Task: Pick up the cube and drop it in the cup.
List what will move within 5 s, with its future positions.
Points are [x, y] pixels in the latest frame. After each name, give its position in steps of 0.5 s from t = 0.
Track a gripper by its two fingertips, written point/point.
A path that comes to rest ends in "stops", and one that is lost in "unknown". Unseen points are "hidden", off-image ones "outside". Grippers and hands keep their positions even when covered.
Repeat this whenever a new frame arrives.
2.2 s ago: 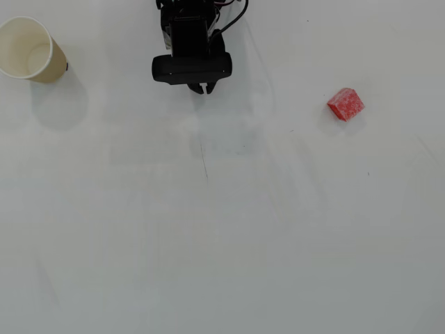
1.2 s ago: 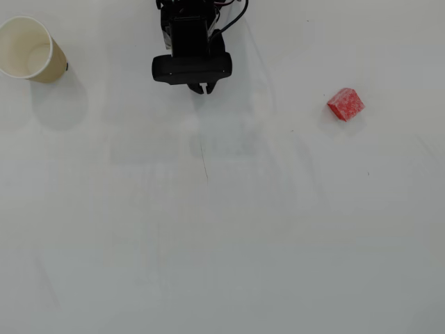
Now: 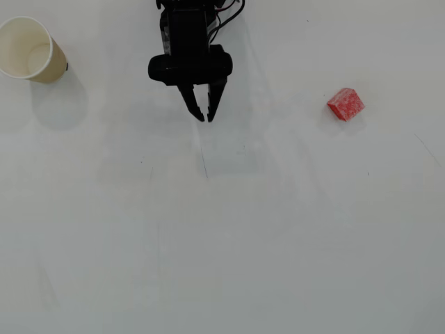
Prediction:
gripper: [207, 121]/[207, 121] [208, 141]/[208, 141] [232, 141]/[232, 141] [274, 124]/[274, 124] [306, 100]/[306, 100] [324, 80]/[324, 80] [324, 63]/[324, 63] [325, 64]/[312, 87] [320, 68]/[296, 107] [323, 68]/[300, 108] [335, 68]/[315, 109]

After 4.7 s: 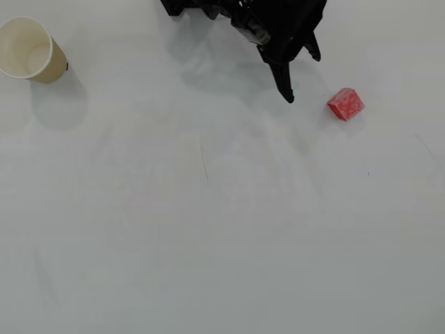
gripper: [323, 66]/[301, 106] [342, 72]/[322, 114] [354, 90]/[333, 130] [370, 92]/[351, 133] [372, 93]/[354, 133] [367, 102]/[346, 142] [366, 105]/[342, 144] [366, 105]/[341, 143] [362, 104]/[334, 140] [363, 105]/[348, 124] [361, 109]/[350, 121]

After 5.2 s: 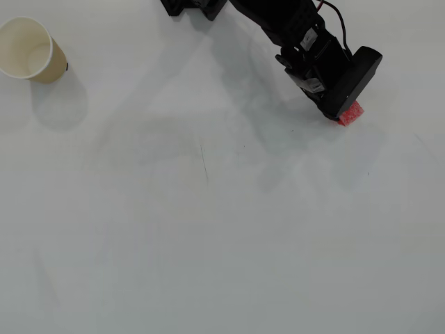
red cube: [346, 110] [299, 129] [243, 151] [171, 146] [94, 126] [27, 72] [5, 38] [5, 36] [9, 37] [19, 38] [22, 39]
gripper: [361, 109]/[350, 121] [348, 126]/[335, 138] [266, 158]/[251, 163] [192, 169]/[176, 168] [98, 144]/[83, 136] [18, 82]/[6, 68] outside outside outside [14, 51]/[8, 36] [17, 52]/[11, 37]

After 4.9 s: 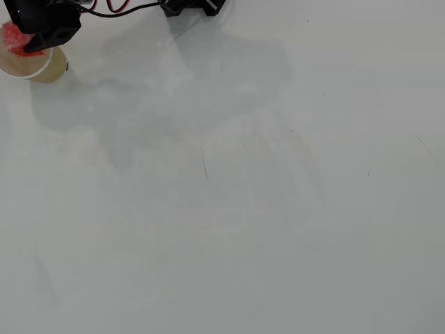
red cube: [22, 39] [22, 38] [32, 51] [34, 54] stops
gripper: [16, 51]/[10, 37] [17, 52]/[11, 37] [20, 54]/outside [18, 55]/outside [14, 57]/[5, 38] [22, 68]/[22, 68] [65, 120]/[65, 120] [147, 138]/[147, 138] [198, 127]/[198, 127] [208, 114]/[208, 114] [209, 96]/[209, 96]

